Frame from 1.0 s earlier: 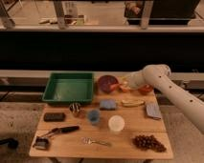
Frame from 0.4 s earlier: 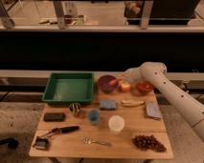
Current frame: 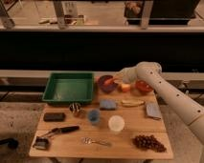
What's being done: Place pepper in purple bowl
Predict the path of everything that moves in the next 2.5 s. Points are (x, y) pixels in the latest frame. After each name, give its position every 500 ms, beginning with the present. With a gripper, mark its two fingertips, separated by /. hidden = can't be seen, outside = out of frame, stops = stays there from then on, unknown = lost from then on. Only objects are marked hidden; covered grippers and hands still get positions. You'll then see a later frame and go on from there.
red pepper: (110, 81) (105, 81) (105, 81) (103, 79) (102, 79) (103, 81)
robot's right gripper: (115, 79)/(115, 78) (109, 79)/(109, 77) (109, 79)/(108, 77) (108, 77)/(107, 75) (108, 81)/(104, 69) (110, 84)/(104, 66)

